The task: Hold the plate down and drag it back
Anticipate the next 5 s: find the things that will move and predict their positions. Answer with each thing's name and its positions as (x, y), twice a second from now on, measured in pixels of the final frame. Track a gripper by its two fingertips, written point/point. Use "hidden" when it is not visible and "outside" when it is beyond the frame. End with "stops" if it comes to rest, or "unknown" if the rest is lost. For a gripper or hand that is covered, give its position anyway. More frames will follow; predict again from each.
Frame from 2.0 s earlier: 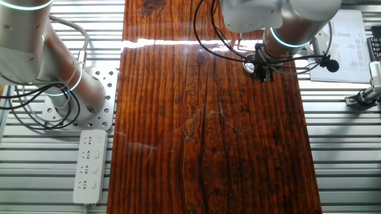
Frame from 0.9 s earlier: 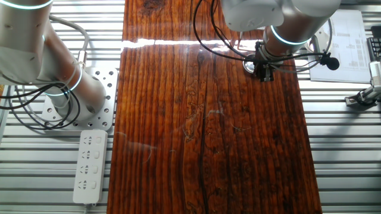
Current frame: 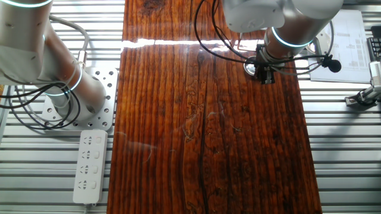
small round metal plate: (254, 66) (254, 68) (255, 70) (255, 71) (255, 73) (255, 76) (255, 78) (255, 81) (255, 82) (254, 84) (254, 87)
gripper: (257, 76)/(257, 77) (257, 78)/(257, 79) (257, 79)/(257, 80) (258, 81)/(258, 82) (258, 84)/(258, 85) (258, 86)/(258, 87) (258, 89)/(258, 90) (258, 91)/(259, 92) (258, 93)/(259, 93) (258, 96)/(258, 96) (258, 98)/(258, 99)

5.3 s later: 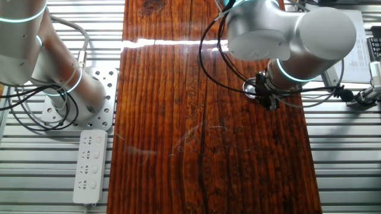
small round metal plate: (254, 89) (254, 89) (254, 89) (254, 89) (254, 90) (254, 93) (254, 95) (254, 98) (254, 101) (253, 104) (253, 107)
gripper: (258, 99)/(258, 100) (258, 99)/(258, 99) (258, 99)/(258, 100) (258, 99)/(258, 100) (258, 100)/(258, 101) (258, 103)/(258, 104) (258, 105)/(259, 106) (258, 108)/(259, 109) (258, 111)/(258, 112) (258, 114)/(258, 115) (258, 118)/(258, 119)

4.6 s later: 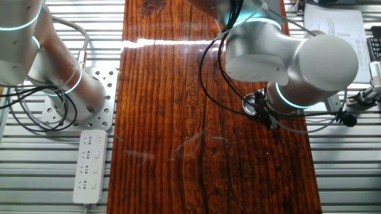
small round metal plate: (253, 105) (253, 107) (252, 110) (252, 112) (251, 115) (250, 117) (250, 119) (249, 121) (248, 123) (247, 124) (246, 127)
gripper: (258, 115)/(258, 116) (257, 119)/(258, 120) (257, 121)/(257, 122) (256, 123)/(257, 124) (255, 127)/(256, 128) (255, 128)/(256, 129) (254, 130)/(255, 131) (253, 132)/(254, 133) (253, 134)/(253, 135) (252, 135)/(253, 136) (251, 138)/(251, 139)

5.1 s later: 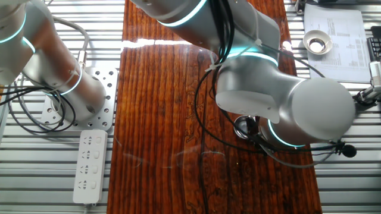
small round metal plate: (246, 127) (245, 127) (246, 127) (246, 127) (246, 127) (246, 127) (247, 129) (246, 133) (246, 136) (245, 140) (244, 144)
gripper: (251, 138)/(252, 139) (251, 138)/(252, 139) (251, 138)/(251, 139) (251, 138)/(251, 139) (251, 138)/(252, 139) (251, 138)/(252, 139) (252, 141)/(252, 141) (251, 145)/(252, 145) (251, 148)/(252, 149) (252, 151)/(252, 152) (251, 155)/(251, 156)

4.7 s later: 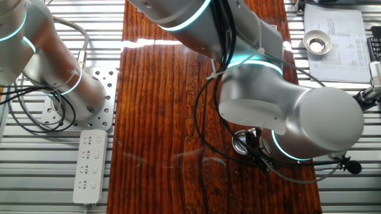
small round metal plate: (244, 142) (244, 145) (243, 147) (242, 149) (241, 151) stops
gripper: (250, 153)/(251, 154) (250, 156)/(250, 157) (249, 159)/(249, 159) (248, 161)/(249, 162) (248, 162)/(248, 163) (246, 165)/(247, 166) (246, 165)/(246, 166) (246, 164)/(246, 165) (246, 164)/(246, 165) (244, 162)/(247, 168) (244, 159)/(251, 171)

